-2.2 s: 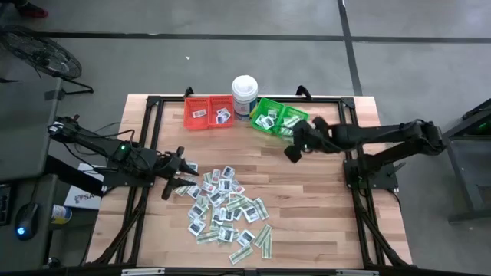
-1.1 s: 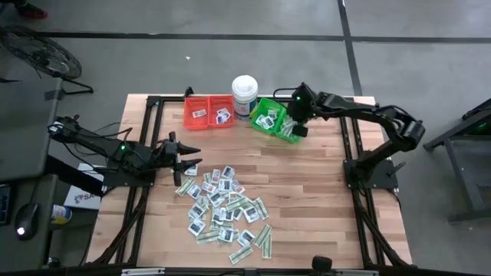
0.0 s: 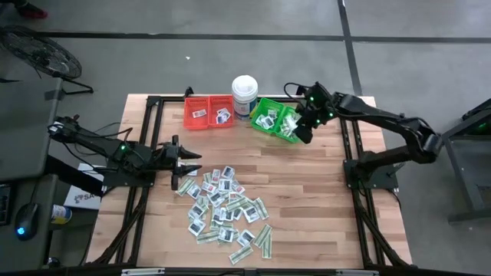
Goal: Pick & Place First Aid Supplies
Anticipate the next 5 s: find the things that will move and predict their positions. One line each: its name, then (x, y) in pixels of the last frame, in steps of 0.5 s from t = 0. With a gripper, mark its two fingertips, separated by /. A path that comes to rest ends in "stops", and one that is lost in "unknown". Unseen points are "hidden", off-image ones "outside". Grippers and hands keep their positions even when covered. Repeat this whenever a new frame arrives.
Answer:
robot's left gripper: (202, 157)/(202, 166) (201, 169)/(200, 178) (199, 178)/(196, 187) (200, 181)/(196, 190) (205, 184)/(202, 193) (210, 187)/(207, 195) stops
robot's right gripper: (292, 132)/(295, 125) (285, 162)/(289, 155) (278, 187)/(284, 181) (270, 202)/(275, 198) (262, 206)/(268, 201) (255, 206)/(261, 201) (257, 213)/(263, 209) (259, 211)/(262, 209) (261, 210)/(261, 210) (261, 203)/(261, 203) (284, 172)/(284, 172)

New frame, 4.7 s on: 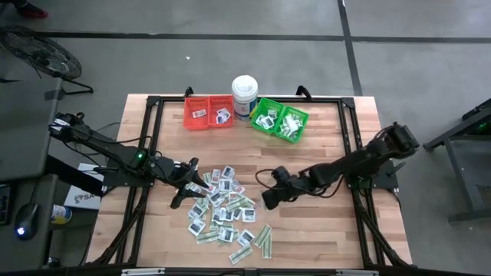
long wrapped bandage: (265, 199) hidden (292, 126) stops
robot's left gripper: (209, 189)/(206, 197) (209, 189)/(206, 197) (213, 183)/(210, 192) (215, 173)/(214, 182) (215, 170)/(215, 179) (215, 170)/(215, 179) (215, 177)/(213, 186) (213, 185)/(210, 194) (212, 187)/(208, 197) (213, 186)/(209, 195) (214, 191)/(211, 200)
robot's right gripper: (267, 194)/(267, 194) (297, 157)/(297, 157) (299, 124)/(299, 124) (294, 117)/(294, 117) (294, 119)/(294, 119) (295, 121)/(301, 118) (297, 123)/(302, 120) (289, 161)/(293, 157) (281, 204)/(283, 197) (270, 228)/(271, 221) (268, 230)/(270, 223)

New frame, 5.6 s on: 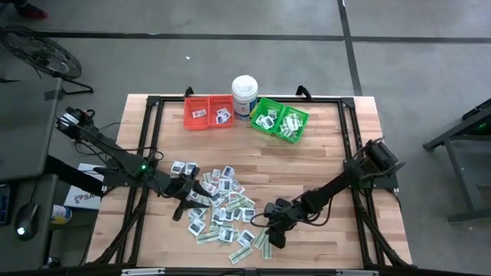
long wrapped bandage: (262, 236) (262, 238) (262, 234) (265, 221) (268, 207) (278, 182) (299, 141) (301, 123) (296, 120) (290, 122) (288, 124)
robot's left gripper: (212, 198)/(209, 207) (212, 198)/(209, 207) (212, 199)/(209, 208) (212, 199)/(208, 208) (212, 199)/(208, 208) (212, 199)/(209, 208) (212, 198)/(209, 207) (216, 184)/(215, 194) (216, 178)/(216, 187) (216, 173)/(216, 182) (215, 171)/(216, 180)
robot's right gripper: (266, 234)/(267, 227) (267, 231)/(268, 230) (268, 229)/(268, 229) (266, 216)/(266, 216) (266, 207)/(266, 207) (277, 181)/(277, 181) (297, 141)/(297, 141) (301, 120)/(301, 120) (297, 116)/(297, 116) stops

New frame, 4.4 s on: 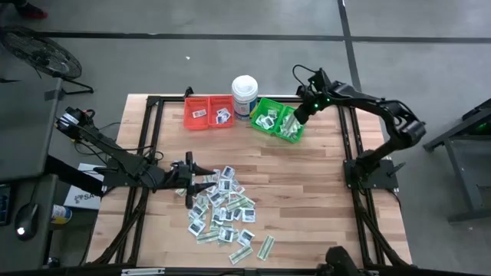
robot's left gripper: (216, 174)/(216, 183) (215, 171)/(216, 180) (216, 173)/(216, 182) (216, 178)/(216, 187) (208, 174)/(207, 184) (204, 182)/(201, 192) (195, 179)/(192, 188) stops
robot's right gripper: (293, 114)/(293, 114) (294, 116)/(294, 116) (293, 117)/(297, 113) (296, 124)/(301, 119) (288, 163)/(291, 157) (278, 216)/(280, 209) (267, 252)/(268, 244) (272, 249)/(271, 238) (272, 245)/(269, 232) (271, 246)/(265, 233) (272, 248)/(266, 236)

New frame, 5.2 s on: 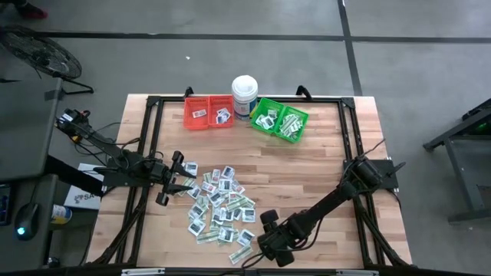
long wrapped bandage: (266, 248) hidden hidden hidden hidden hidden hidden (292, 125) (292, 126) (292, 126) hidden
robot's left gripper: (195, 179)/(192, 189) (195, 179)/(192, 189) (195, 180)/(192, 189) (195, 180)/(192, 189) (195, 179)/(192, 189) (196, 168)/(195, 178) (192, 154)/(193, 164) (191, 152)/(192, 162) (191, 152)/(192, 161) (191, 154)/(191, 163) (191, 159)/(191, 169)
robot's right gripper: (272, 247)/(268, 237) (269, 242)/(268, 239) (265, 235)/(265, 235) (265, 209)/(265, 209) (279, 170)/(279, 170) (295, 133)/(295, 133) (299, 118)/(299, 118) (298, 121)/(298, 121) (299, 122)/(299, 119) (297, 119)/(297, 111) (286, 138)/(286, 131)

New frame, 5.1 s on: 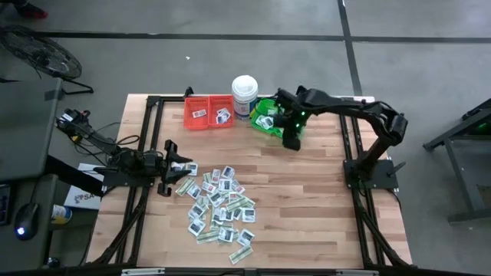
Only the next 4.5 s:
robot's left gripper: (192, 162)/(191, 172) (199, 179)/(196, 188) (204, 193)/(200, 201) (209, 199)/(206, 207) (216, 204)/(213, 212) (229, 207)/(227, 214) (229, 206)/(229, 206) (229, 206)/(229, 206) (232, 208)/(232, 208) (228, 206)/(228, 206)
robot's right gripper: (283, 145)/(283, 138) (258, 178)/(260, 174) (248, 185)/(251, 182) (251, 197)/(256, 194) (244, 197)/(249, 195) (244, 197)/(249, 195) (244, 196)/(250, 194) (244, 196)/(250, 194) (244, 194)/(249, 192) (244, 198)/(249, 196)

